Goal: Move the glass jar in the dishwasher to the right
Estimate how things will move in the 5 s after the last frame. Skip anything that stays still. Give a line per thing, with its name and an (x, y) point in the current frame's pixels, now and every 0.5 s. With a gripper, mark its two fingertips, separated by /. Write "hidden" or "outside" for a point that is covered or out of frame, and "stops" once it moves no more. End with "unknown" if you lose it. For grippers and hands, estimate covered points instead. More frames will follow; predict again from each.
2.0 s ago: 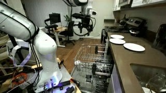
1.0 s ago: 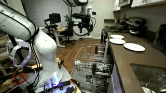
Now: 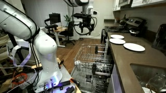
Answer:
gripper: (89, 35)/(82, 33) (95, 33)/(88, 32) (100, 32)/(92, 32) (100, 32)/(93, 32) (100, 33)/(94, 33) (99, 36)/(93, 35) (97, 39)/(92, 38) (95, 39)/(90, 38) (95, 40)/(90, 40) (93, 41)/(88, 40) (90, 44)/(85, 42)

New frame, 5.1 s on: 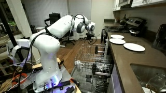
gripper: (90, 44)/(85, 43) (88, 46)/(84, 44) (88, 47)/(83, 46) (89, 48)/(84, 47) (91, 48)/(86, 47) (92, 48)/(87, 47) stops

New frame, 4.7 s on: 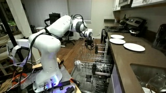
clear glass jar: (89, 49) (89, 49) (89, 48) (89, 48) (89, 47) (89, 46) (89, 45) (87, 45) (86, 46) (85, 48) (85, 48)
gripper: (91, 49)/(87, 48) (91, 48)/(87, 48) (91, 48)/(87, 47) (91, 48)/(86, 47) (91, 47)/(87, 46) (92, 45)/(87, 45) (91, 44)/(87, 44) (89, 44)/(85, 44) (88, 45)/(83, 44) (87, 46)/(83, 45) (87, 46)/(82, 46)

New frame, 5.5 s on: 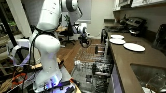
gripper: (87, 47)/(82, 46) (87, 48)/(82, 47) (87, 48)/(82, 47) (87, 48)/(82, 47) (87, 49)/(83, 48) (87, 50)/(83, 49) (87, 50)/(83, 49) (87, 50)/(83, 50) (89, 49)/(84, 49) (89, 49)/(84, 48) (88, 47)/(83, 46)

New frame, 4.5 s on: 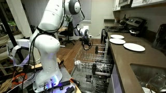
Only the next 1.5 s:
gripper: (89, 48)/(84, 48) (88, 47)/(82, 46) (87, 45)/(82, 44) (87, 44)/(82, 44)

